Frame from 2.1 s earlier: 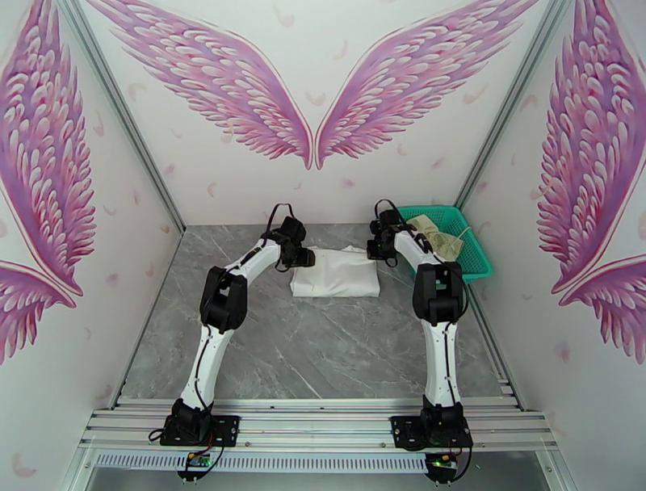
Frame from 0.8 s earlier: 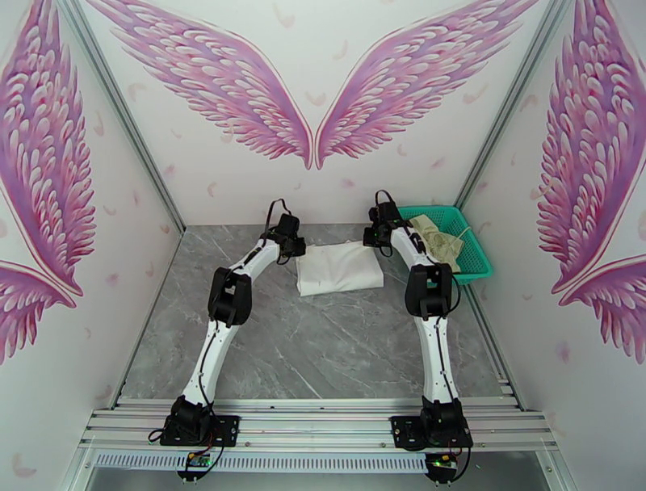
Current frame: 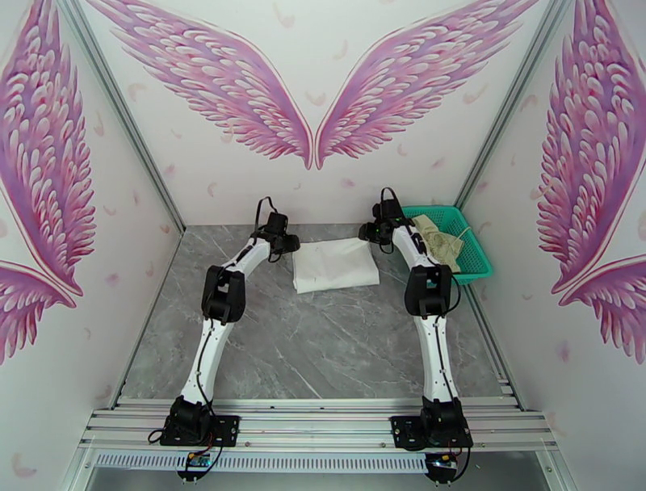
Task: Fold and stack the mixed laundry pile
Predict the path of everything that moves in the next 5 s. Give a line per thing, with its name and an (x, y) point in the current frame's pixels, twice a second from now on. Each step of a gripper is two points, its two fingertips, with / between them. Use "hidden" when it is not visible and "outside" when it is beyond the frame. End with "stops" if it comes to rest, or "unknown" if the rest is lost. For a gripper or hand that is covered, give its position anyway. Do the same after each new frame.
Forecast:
left gripper: (296, 243)/(298, 247) (312, 244)/(314, 250) (304, 272)/(304, 276) (301, 261)/(302, 266) (290, 262)/(292, 268) (272, 261)/(276, 269) (263, 260)/(268, 269) (275, 261)/(281, 271) (289, 258)/(297, 269) (298, 251)/(306, 264) (303, 254)/(308, 264)
right gripper: (363, 235)/(362, 238) (359, 242)/(358, 248) (360, 267)/(360, 271) (363, 258)/(363, 263) (332, 274)/(337, 281) (313, 293)/(322, 299) (305, 298)/(318, 301) (307, 293)/(314, 294) (312, 289)/(314, 289) (315, 285)/(317, 285) (315, 280)/(319, 284)

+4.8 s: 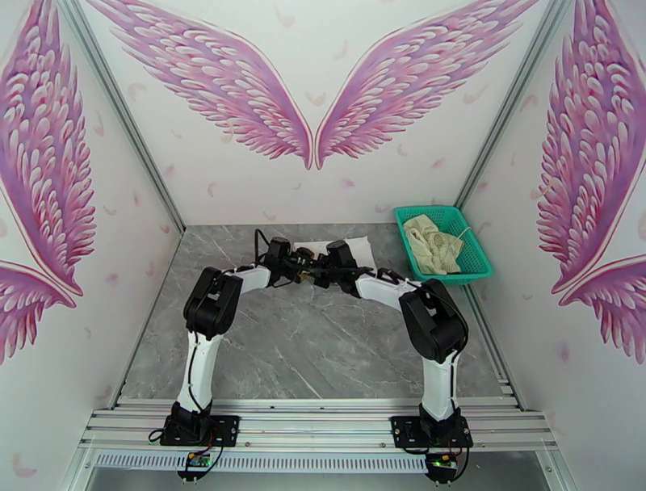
white folded garment: (334, 262) (333, 262) (302, 257) (238, 250) (212, 252) (211, 253) (209, 254) (204, 256) (197, 256) stops
left gripper: (304, 253)/(311, 266) (302, 257)/(304, 261) (273, 251)/(274, 253) (211, 234)/(212, 236) (189, 243)/(190, 245) (225, 242)/(226, 244) (253, 243)/(254, 246) (249, 256)/(250, 258) (238, 259)/(239, 261) (260, 238)/(261, 241) (271, 256)/(272, 259)
right gripper: (317, 282)/(319, 283) (311, 278)/(318, 285) (321, 275)/(330, 286) (333, 276)/(342, 289) (333, 278)/(342, 290) (341, 274)/(348, 288) (348, 271)/(353, 286) (355, 267)/(359, 281) (370, 255)/(371, 268) (415, 233)/(414, 247) (417, 238)/(417, 244)

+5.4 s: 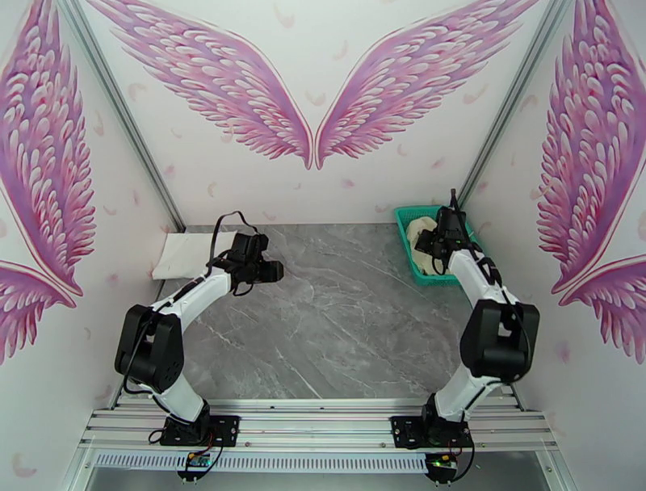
beige drawstring shorts: (432, 244) (383, 267) (334, 289) (321, 324) (319, 325) (321, 325) (321, 325) (320, 325) (316, 322) (309, 311) (304, 309)
left gripper: (279, 271)/(280, 274) (270, 269)/(271, 273) (260, 268)/(261, 272) (255, 297)/(256, 301) (264, 305)/(265, 310) (304, 318)/(301, 326) (349, 317)/(340, 327) (352, 309)/(342, 315) (330, 293)/(330, 293) (308, 256)/(308, 256) (300, 256)/(300, 256)
right gripper: (419, 241)/(419, 241) (383, 247)/(383, 247) (346, 252)/(346, 252) (318, 328)/(321, 333) (328, 324)/(334, 338) (366, 304)/(365, 317) (380, 312)/(376, 325) (387, 329)/(383, 341) (378, 325)/(374, 337) (352, 310)/(351, 323) (337, 312)/(341, 324)

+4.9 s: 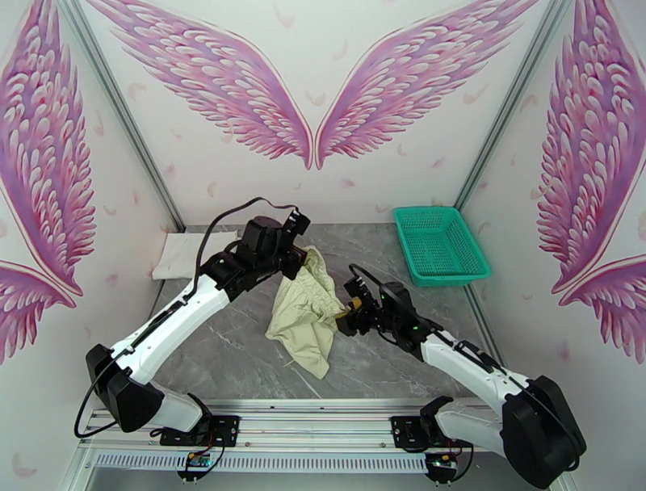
beige drawstring shorts: (305, 310) (299, 306) (305, 238) (302, 220) (303, 223) (306, 223) (298, 250) (299, 296) stops
left gripper: (303, 258)/(303, 258) (291, 251)/(291, 251) (264, 189)/(264, 189) (244, 176)/(244, 176) (246, 176)/(246, 176) (256, 180)/(256, 180) (253, 257)/(253, 259) (263, 316)/(261, 323) (267, 316)/(265, 321) (266, 320)/(265, 324) (275, 324)/(270, 330)
right gripper: (338, 315)/(342, 329) (334, 299)/(335, 301) (343, 218)/(343, 219) (350, 202)/(350, 202) (352, 200)/(352, 200) (349, 199)/(349, 199) (341, 277)/(342, 279) (335, 334)/(339, 345) (344, 319)/(345, 325) (340, 319)/(341, 325) (324, 338)/(327, 347)

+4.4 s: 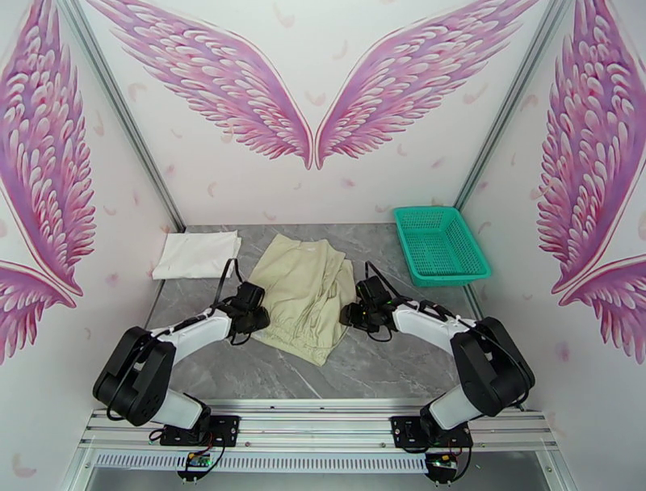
beige drawstring shorts: (299, 296) (299, 295) (299, 294) (300, 293) (303, 289) (305, 286) (305, 286) (305, 286) (306, 285) (307, 282) (307, 275)
left gripper: (264, 319)/(263, 323) (273, 323)/(269, 329) (282, 328)/(274, 335) (284, 328)/(276, 336) (290, 326)/(282, 332) (289, 322)/(289, 322) (287, 305)/(287, 305) (282, 292)/(282, 292) (271, 309)/(271, 309) (261, 312)/(261, 312) (252, 278)/(252, 278)
right gripper: (343, 315)/(344, 320) (328, 334)/(330, 342) (312, 353)/(316, 364) (320, 350)/(322, 355) (335, 338)/(336, 341) (344, 330)/(345, 335) (335, 337)/(336, 345) (325, 334)/(327, 344) (328, 331)/(329, 335) (341, 321)/(341, 321) (361, 292)/(361, 292)

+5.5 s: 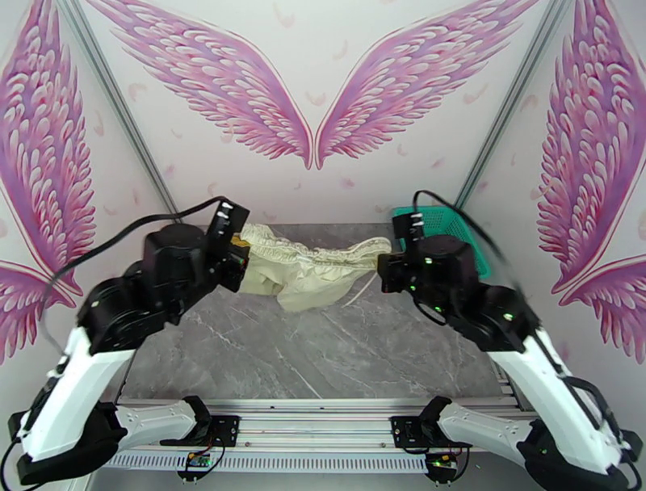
beige drawstring shorts: (308, 269) (307, 260) (302, 224) (319, 277) (321, 289) (315, 294) (305, 298) (296, 302) (299, 305) (315, 304) (321, 302)
left gripper: (243, 244)/(243, 244) (250, 201)/(250, 201) (257, 213)/(257, 213) (264, 319)/(263, 325) (283, 321)/(282, 326) (268, 328)/(267, 331) (254, 323)/(253, 326) (247, 309)/(246, 312) (259, 274)/(258, 277) (287, 252)/(286, 255) (299, 252)/(298, 255)
right gripper: (382, 263)/(382, 263) (391, 219)/(391, 219) (369, 222)/(369, 222) (373, 321)/(373, 327) (366, 316)/(367, 321) (359, 326)/(360, 330) (349, 308)/(350, 311) (343, 288)/(344, 291) (354, 310)/(356, 313) (355, 332)/(356, 335) (353, 287)/(354, 290)

